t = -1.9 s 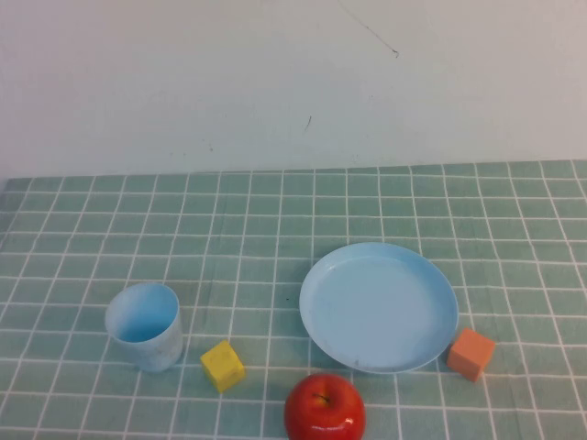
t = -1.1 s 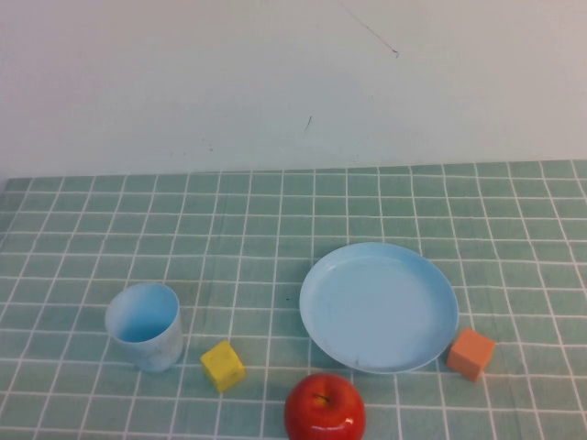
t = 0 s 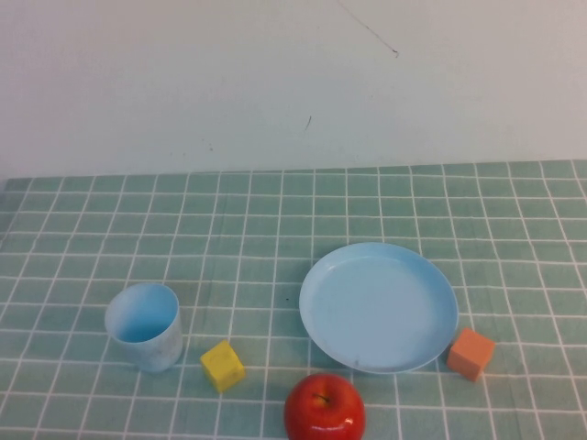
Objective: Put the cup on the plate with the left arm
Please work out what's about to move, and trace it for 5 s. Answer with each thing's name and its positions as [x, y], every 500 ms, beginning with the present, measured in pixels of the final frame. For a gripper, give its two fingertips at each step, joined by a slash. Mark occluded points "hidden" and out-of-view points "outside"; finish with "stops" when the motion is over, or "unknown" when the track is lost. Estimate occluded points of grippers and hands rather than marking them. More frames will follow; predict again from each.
light blue cup: [145, 327] [145, 327] [145, 327] [145, 327] [145, 327] [145, 327] [145, 327] [145, 327] [145, 327] [178, 306] [291, 248]
robot's left gripper: outside outside outside outside outside outside outside [72, 295]/[86, 294] [106, 292]/[138, 289] [129, 311]/[131, 311] [243, 233]/[244, 234]

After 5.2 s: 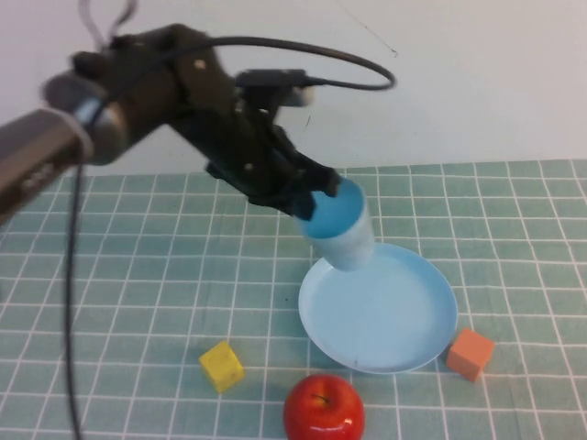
light blue cup: [337, 225] [382, 269] [381, 277] [378, 271] [383, 267] stops
robot's left gripper: [304, 212]/[305, 212] [354, 251]/[354, 251] [355, 263]/[356, 263] [333, 269]/[358, 279] [355, 190]/[383, 198] outside outside outside [119, 78]/[119, 79] outside outside

